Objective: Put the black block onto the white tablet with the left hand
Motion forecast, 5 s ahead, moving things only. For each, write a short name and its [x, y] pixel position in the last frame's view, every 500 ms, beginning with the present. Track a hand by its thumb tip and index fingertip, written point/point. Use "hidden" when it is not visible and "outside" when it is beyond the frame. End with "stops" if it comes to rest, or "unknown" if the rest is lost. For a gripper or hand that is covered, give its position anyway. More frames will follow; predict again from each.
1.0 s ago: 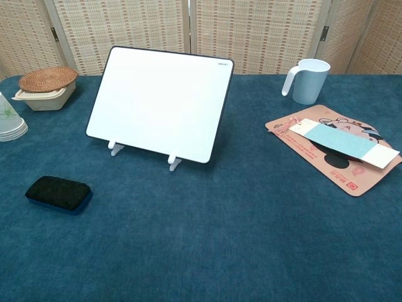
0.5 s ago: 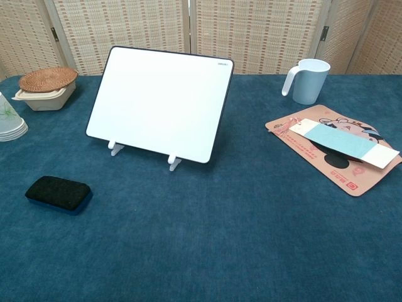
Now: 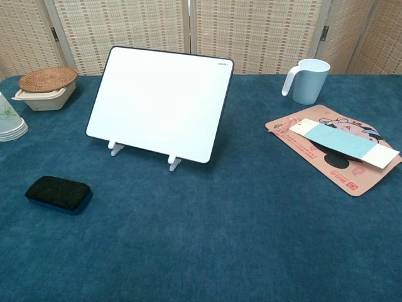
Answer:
black and blue eraser block: [59, 195] [59, 195] [59, 195] [57, 197] [57, 185] [63, 145] [107, 98] [140, 90] [153, 95] [161, 102] [165, 103]
left robot hand: outside [18, 207]/[54, 164] [40, 208]/[68, 174] [48, 206]/[68, 183] [52, 194]/[66, 172] [59, 154]/[70, 130] [105, 108]/[111, 83] [138, 99]/[143, 76] [152, 104]/[157, 82] [160, 110]/[165, 89] [165, 113]/[171, 90]

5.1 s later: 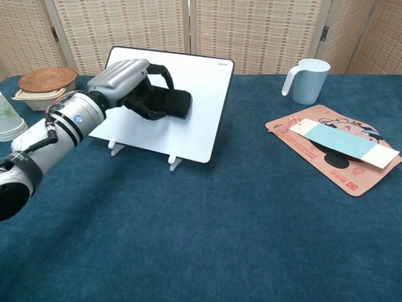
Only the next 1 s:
left robot hand: [166, 114]/[172, 89] [160, 110]/[171, 67] [80, 113]/[95, 55]

